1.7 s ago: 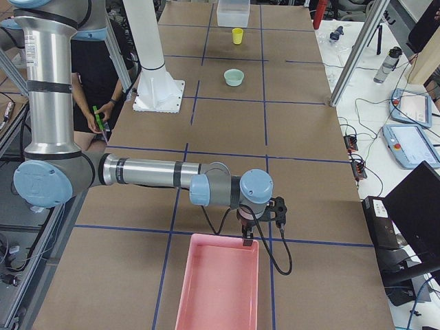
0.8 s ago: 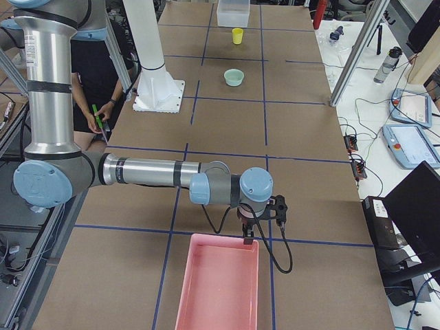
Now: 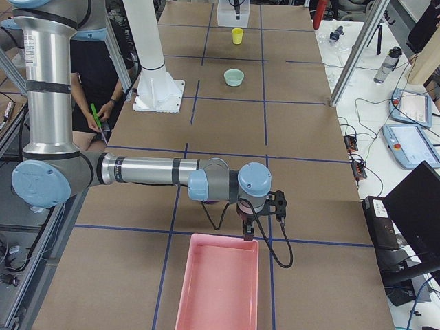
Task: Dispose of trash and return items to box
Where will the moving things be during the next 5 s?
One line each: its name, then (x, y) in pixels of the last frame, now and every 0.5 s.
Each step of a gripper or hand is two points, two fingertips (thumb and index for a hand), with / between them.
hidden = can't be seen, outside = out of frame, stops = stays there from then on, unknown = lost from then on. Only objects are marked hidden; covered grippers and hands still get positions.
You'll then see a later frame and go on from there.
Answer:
yellow cup: (237, 36) (237, 36) (237, 36) (237, 36) (237, 36) (242, 28) (248, 18) hidden hidden hidden hidden
robot's left gripper: (237, 17)/(237, 22) (236, 24)/(237, 29) (237, 28)/(237, 33) (236, 31)/(237, 35) (237, 35)/(237, 36) (237, 33)/(237, 33) (244, 21)/(244, 21) (255, 2)/(255, 2) outside outside outside
robot's right gripper: (247, 210)/(247, 235) (247, 210)/(247, 235) (246, 210)/(247, 235) (247, 210)/(247, 235) (247, 210)/(248, 234) (250, 205)/(251, 230) (252, 190)/(253, 214) (250, 168)/(250, 190) (239, 157)/(238, 176) (221, 157)/(222, 174) (210, 159)/(213, 174)

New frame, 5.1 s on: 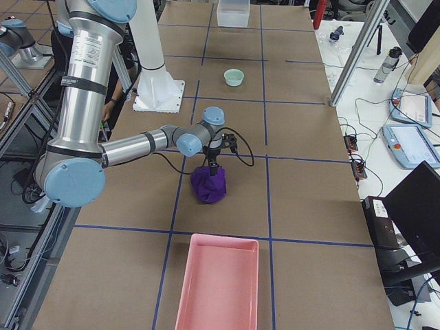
purple cloth: (209, 185) (208, 184) (208, 182) (217, 168) (227, 152) (233, 143) (237, 138) (239, 138) (241, 142) (240, 168) (233, 201)
hand on the right: (103, 114)/(104, 122) outside outside (101, 116)/(102, 123) (98, 116)/(100, 123) (96, 116)/(98, 122) (96, 117)/(98, 121) (98, 117)/(99, 122) (98, 117)/(99, 122) (93, 110)/(98, 121) (91, 108)/(98, 121)
robot's left gripper: outside outside outside outside outside (237, 8)/(237, 8) (235, 12)/(235, 12) (235, 13)/(234, 14) (243, 3)/(238, 9) outside outside
robot's right gripper: (209, 161)/(212, 176) (206, 168)/(209, 182) (207, 173)/(207, 175) (217, 161)/(217, 162) (226, 143)/(226, 144) (232, 134)/(232, 135) (234, 129)/(234, 131) (236, 127)/(236, 129) (237, 134)/(237, 135) (236, 157)/(236, 158) (226, 204)/(227, 205)

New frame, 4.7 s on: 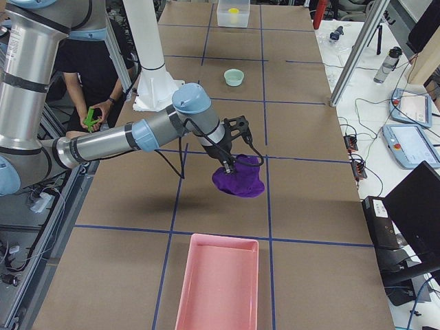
purple cloth: (239, 178) (230, 214) (221, 249) (214, 278) (215, 283) stops
pale green bowl: (234, 77) (234, 77) (234, 77) (234, 77) (234, 77) (234, 77) (234, 77) (234, 73) (235, 68) (245, 51) (253, 34)
robot's left gripper: outside outside/(252, 1) (247, 17)/(246, 20) (243, 32)/(243, 34) (237, 48)/(239, 51) (232, 63)/(235, 69) (228, 71)/(231, 77) (229, 75)/(230, 77) (230, 70)/(230, 70) (243, 50)/(243, 50) (254, 29)/(254, 29)
robot's right gripper: (234, 171)/(235, 173) (222, 221)/(222, 223) (214, 263)/(214, 264) (213, 272)/(214, 276) (220, 245)/(222, 271) (227, 213)/(226, 239) (228, 194)/(226, 218) (230, 186)/(226, 208) (231, 186)/(227, 208) stops

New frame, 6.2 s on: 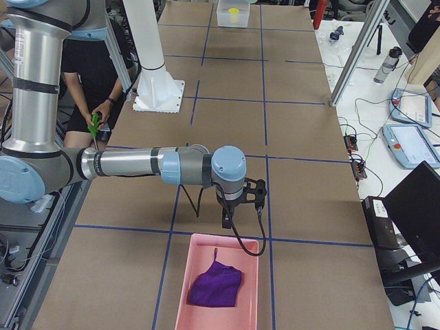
pale green bowl: (250, 1) (240, 1) (236, 8) stops
hand on the right: (92, 113)/(100, 123) (93, 112)/(100, 123) (95, 112)/(103, 123) (96, 111)/(104, 123) (96, 110)/(104, 123) (97, 110)/(104, 123) (96, 110)/(104, 123) (95, 110)/(103, 123) (94, 111)/(102, 124) (98, 113)/(102, 123) (101, 114)/(103, 122)
robot's left gripper: outside outside outside outside outside outside outside/(250, 1) outside/(248, 1) outside stops

